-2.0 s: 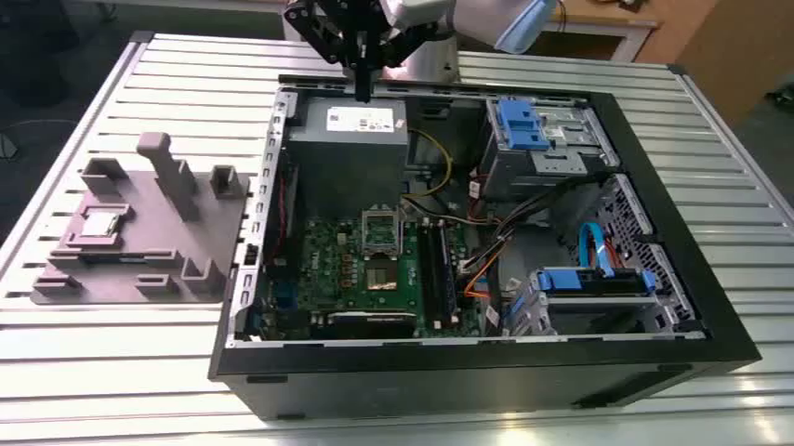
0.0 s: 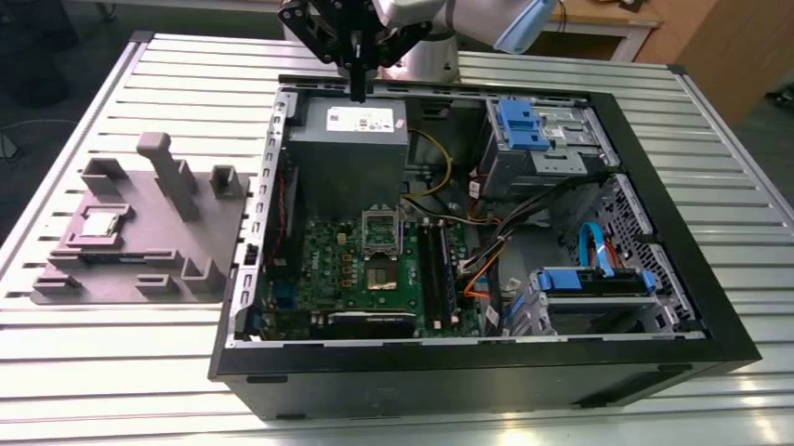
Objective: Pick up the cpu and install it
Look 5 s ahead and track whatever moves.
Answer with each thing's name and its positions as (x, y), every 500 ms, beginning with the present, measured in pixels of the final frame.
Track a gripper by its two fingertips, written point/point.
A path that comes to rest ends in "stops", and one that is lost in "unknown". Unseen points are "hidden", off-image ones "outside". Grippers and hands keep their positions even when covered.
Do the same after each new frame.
gripper: (361, 102)/(360, 101) (360, 102)/(359, 101) (359, 102)/(359, 101) (358, 102)/(358, 101) (357, 102)/(357, 101) (355, 102)/(354, 101) (352, 101)/(351, 101) (350, 101)/(349, 101) (349, 101)/(348, 101) stops

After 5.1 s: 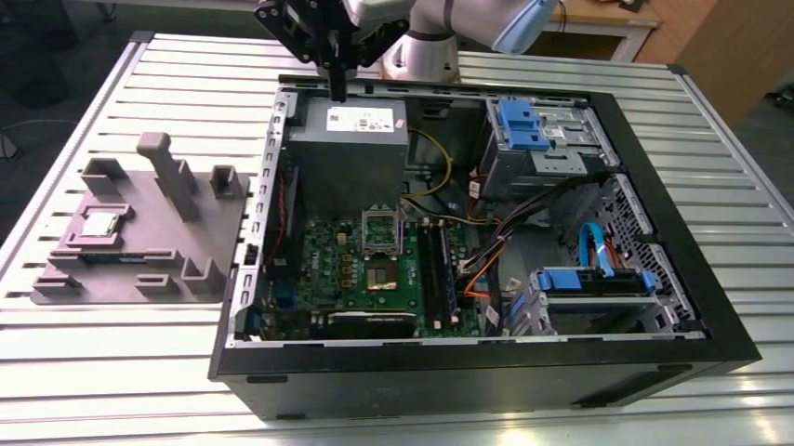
gripper: (342, 102)/(342, 102) (341, 102)/(340, 102) (340, 102)/(339, 102) (333, 102)/(332, 102) (330, 102)/(330, 102) (327, 102)/(327, 102) (326, 102)/(326, 102) (324, 102)/(324, 102) stops

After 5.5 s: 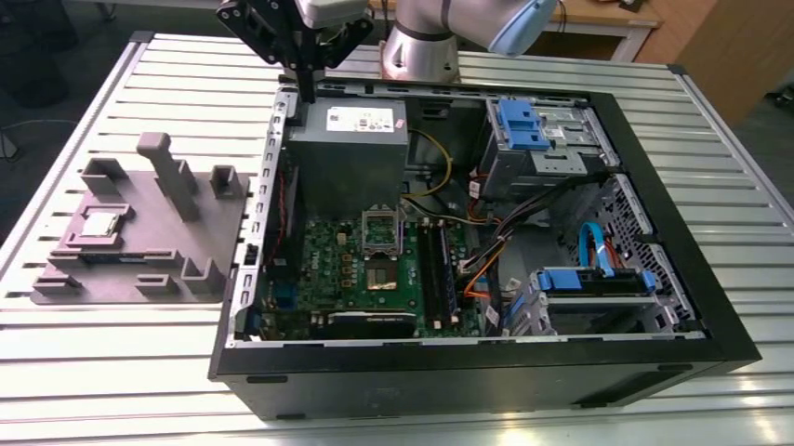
gripper: (313, 104)/(312, 104) (309, 104)/(309, 104) (307, 105)/(306, 105) (305, 105)/(304, 105) (302, 106)/(301, 106) (299, 106)/(298, 106) stops

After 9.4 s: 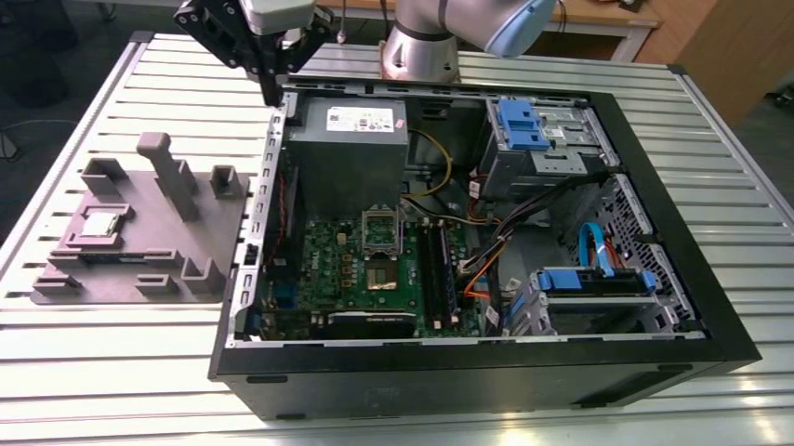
gripper: (278, 108)/(278, 108) (275, 108)/(274, 108) (272, 109)/(271, 109) (270, 109)/(269, 109) (267, 109)/(267, 109) (265, 109)/(265, 109) (263, 109)/(262, 109) (261, 110)/(260, 109) (259, 110)/(258, 110) stops

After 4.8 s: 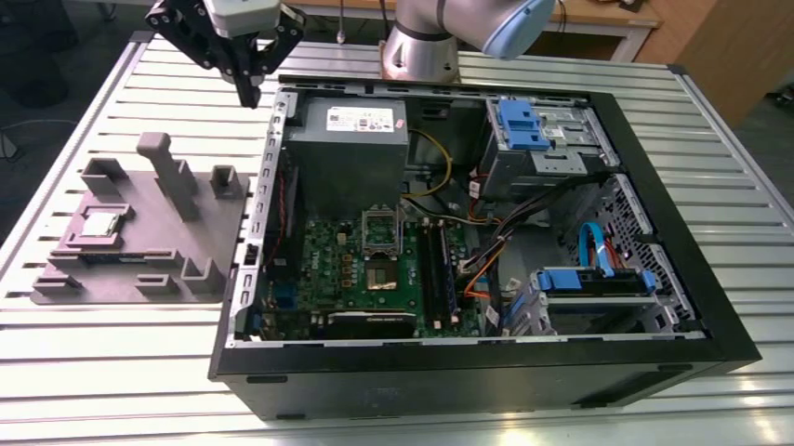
gripper: (256, 110)/(255, 110) (253, 110)/(253, 110) (251, 110)/(250, 110) (249, 111)/(248, 111) (247, 111)/(246, 111) (246, 111)/(245, 111) (244, 111)/(243, 111) stops

